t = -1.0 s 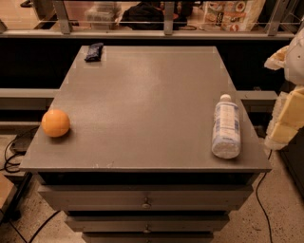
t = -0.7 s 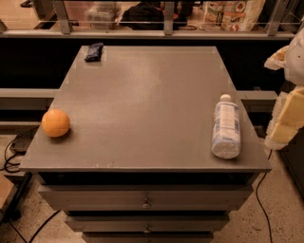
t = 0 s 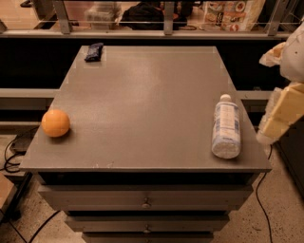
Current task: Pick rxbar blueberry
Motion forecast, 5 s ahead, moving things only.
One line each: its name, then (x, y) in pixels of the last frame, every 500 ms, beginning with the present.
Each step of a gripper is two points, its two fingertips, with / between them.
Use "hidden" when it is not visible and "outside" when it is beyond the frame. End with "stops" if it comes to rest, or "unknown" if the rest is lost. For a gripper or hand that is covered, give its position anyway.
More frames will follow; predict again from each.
robot gripper: (263, 140)/(261, 62) (222, 117)/(231, 51) (185, 97)/(205, 47) (179, 96)/(199, 47) (163, 93)/(188, 48) (141, 89)/(166, 49) (123, 86)/(151, 51) (109, 79)/(139, 50) (100, 72)/(128, 47) (98, 72)/(127, 47) (95, 70)/(125, 49)

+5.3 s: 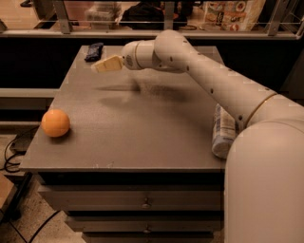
blue rxbar snack bar: (95, 52) (95, 52) (95, 52) (95, 52) (95, 52) (95, 52) (95, 52) (95, 52) (91, 52) stops
robot gripper: (94, 68)/(123, 50) (89, 68)/(117, 48) (86, 69)/(114, 49) (85, 68)/(113, 49) (80, 66)/(107, 48) (77, 64)/(103, 47) (72, 64)/(98, 47) (73, 63)/(97, 47) (79, 59)/(95, 48) (86, 55)/(93, 50) (89, 53)/(94, 48)

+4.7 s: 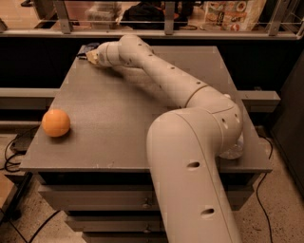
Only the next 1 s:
blue rxbar snack bar: (88, 51) (91, 49) (95, 46)
robot gripper: (87, 55)/(93, 50) (90, 49)/(94, 44) (92, 37)/(96, 33)

